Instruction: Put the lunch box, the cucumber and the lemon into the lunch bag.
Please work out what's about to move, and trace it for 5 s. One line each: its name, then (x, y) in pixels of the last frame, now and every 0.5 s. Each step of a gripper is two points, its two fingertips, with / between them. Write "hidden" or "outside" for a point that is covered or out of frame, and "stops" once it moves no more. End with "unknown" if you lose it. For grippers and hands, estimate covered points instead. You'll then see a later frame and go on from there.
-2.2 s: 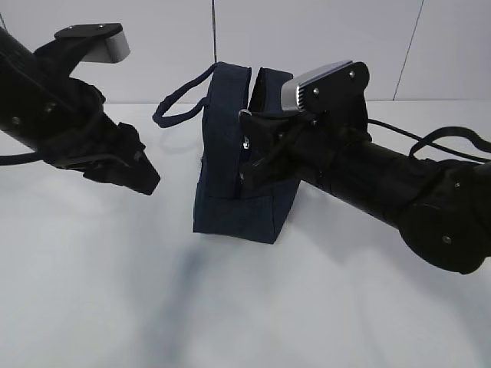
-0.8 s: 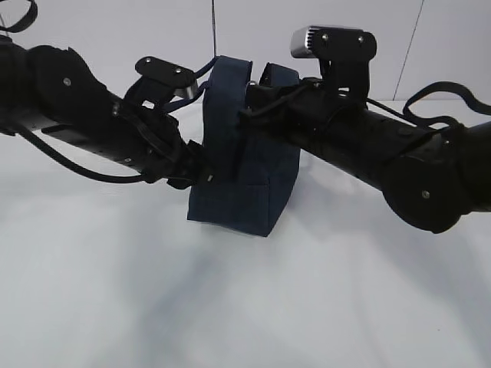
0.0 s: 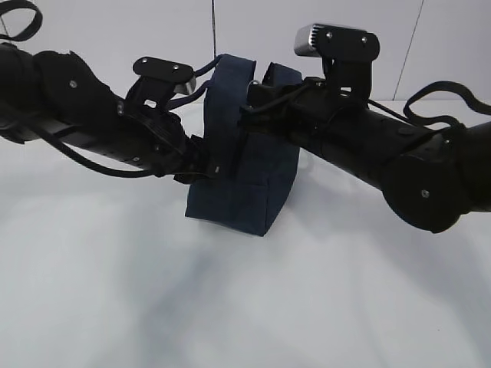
dark blue lunch bag: (245, 145) (243, 142) (243, 144) (248, 148) (253, 153) (255, 156) (252, 158) (251, 160) stops
robot's left gripper: (198, 162)/(216, 168) (207, 165)/(208, 165) (208, 173)/(208, 173) (229, 180)/(229, 180) (227, 189)/(228, 189) (216, 195)/(216, 195) (214, 198)/(215, 198) (214, 198)/(215, 199) (219, 194)/(235, 199) (222, 164)/(246, 168) (196, 92)/(222, 91)
robot's right gripper: (256, 95)/(256, 95) (256, 95)/(256, 95) (269, 80)/(269, 80) (289, 61)/(289, 61) (282, 77)/(282, 77) (286, 62)/(286, 62) (275, 62)/(275, 62) (277, 74)/(277, 74) (280, 83)/(280, 83) stops

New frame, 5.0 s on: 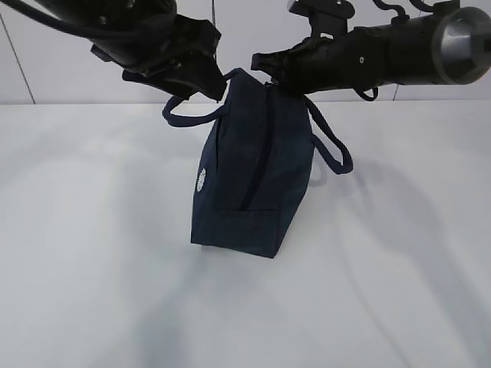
dark blue lunch bag: (254, 163) (254, 163) (249, 166) (245, 169) (243, 175) (244, 177) (243, 180) (241, 181) (240, 182) stops
robot's left gripper: (196, 92)/(222, 91) (216, 105)/(239, 105) (227, 130)/(245, 130) (228, 138)/(229, 138) (226, 148)/(227, 148) (236, 152)/(237, 152) (235, 149)/(235, 150) (227, 152)/(230, 153) (224, 111)/(245, 120) (242, 117)/(260, 121) (247, 125)/(248, 125)
robot's right gripper: (281, 79)/(281, 79) (281, 80)/(281, 80) (281, 80)/(281, 80) (281, 82)/(281, 82) (283, 74)/(283, 74) (288, 83)/(288, 83) (288, 97)/(288, 97) (287, 100)/(287, 100) (281, 101)/(281, 101) stops

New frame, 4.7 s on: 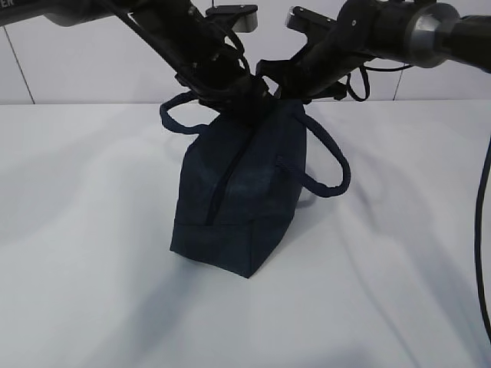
dark blue lunch bag: (240, 182) (238, 187) (235, 192) (233, 195) (232, 196) (232, 196) (230, 197) (229, 198) (229, 196) stops
robot's left gripper: (247, 121)/(254, 122) (246, 129)/(246, 129) (246, 131)/(246, 131) (243, 129)/(244, 129) (244, 131)/(245, 131) (244, 131)/(244, 131) (244, 132)/(244, 132) (244, 135)/(244, 135) (225, 132)/(244, 140) (189, 100)/(221, 111) (163, 37)/(200, 48)
robot's right gripper: (280, 101)/(280, 101) (278, 108)/(278, 108) (274, 125)/(274, 125) (274, 128)/(274, 128) (274, 125)/(274, 125) (278, 126)/(278, 126) (277, 133)/(277, 133) (275, 120)/(277, 121) (284, 99)/(311, 99) (298, 69)/(326, 67) (328, 43)/(361, 39)

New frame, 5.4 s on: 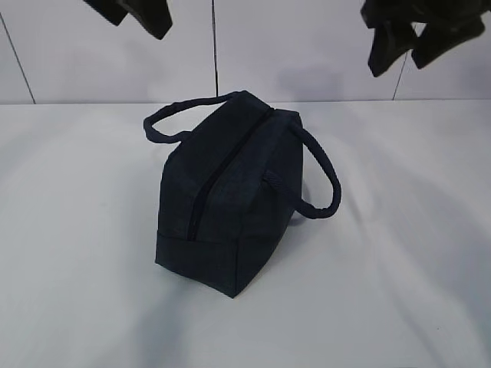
robot's left gripper: (123, 19)/(159, 29) (43, 17)/(70, 25) outside outside outside stops
robot's right gripper: (378, 70)/(415, 63) (476, 96)/outside outside outside stops

